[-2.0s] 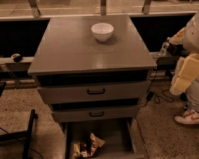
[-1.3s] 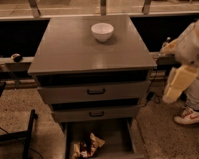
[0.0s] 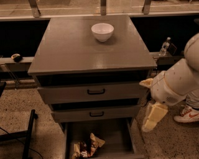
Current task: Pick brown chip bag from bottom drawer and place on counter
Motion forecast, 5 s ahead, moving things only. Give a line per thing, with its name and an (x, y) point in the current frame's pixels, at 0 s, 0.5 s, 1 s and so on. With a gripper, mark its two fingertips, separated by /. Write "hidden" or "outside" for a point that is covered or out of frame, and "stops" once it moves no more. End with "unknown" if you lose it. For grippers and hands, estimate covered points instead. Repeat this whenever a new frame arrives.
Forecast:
robot gripper: (140, 83)/(146, 130) (119, 105)/(122, 151) (110, 110)/(111, 155) (108, 108)/(104, 150) (105, 109)/(100, 150) (102, 113)/(98, 152) (99, 117)/(96, 153) (97, 125)/(94, 156) (95, 133)/(93, 158) (93, 137)/(91, 158) (93, 134)/(89, 157)

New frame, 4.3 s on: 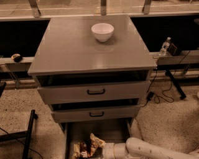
brown chip bag: (87, 148) (87, 148) (87, 148) (87, 148) (86, 148) (85, 147) (84, 144) (91, 139) (99, 134) (105, 140) (109, 127)
robot gripper: (93, 138)/(92, 158) (93, 135)/(89, 158) (92, 132)/(87, 156) (92, 130)/(85, 155) (90, 135)/(86, 147) (87, 135)/(85, 140) (85, 134)/(84, 137) (91, 129)/(90, 132) (99, 125)/(98, 128) (106, 129)/(105, 132) (108, 120)/(106, 123)

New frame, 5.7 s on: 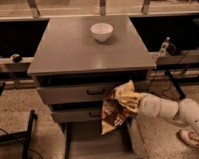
brown chip bag: (117, 107) (120, 99) (124, 91) (122, 80) (110, 64) (98, 48) (87, 37) (90, 36) (92, 33) (94, 30) (97, 29)
robot gripper: (118, 96)/(117, 99) (121, 84)/(119, 87) (123, 72)/(122, 76) (120, 58)/(119, 62) (105, 40)/(104, 44) (90, 22)/(89, 26) (78, 9)/(76, 14) (85, 8)/(84, 13) (88, 5)/(87, 9) (90, 1)/(89, 5) (95, 0)/(93, 5)

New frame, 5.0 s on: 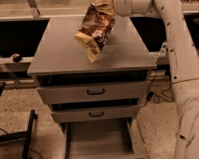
brown chip bag: (97, 29) (97, 24) (97, 15) (97, 12) (100, 15) (108, 23) (105, 31) (106, 34) (106, 34) (107, 36) (109, 37)
robot gripper: (95, 0)/(93, 5) (94, 0)/(93, 3) (93, 0)/(91, 0) (93, 0)/(92, 0) (99, 0)/(98, 0) (107, 9)/(106, 14) (100, 32)/(100, 38) (98, 36)/(101, 44) (97, 33)/(102, 48) (98, 27)/(109, 54) (110, 21)/(124, 61)

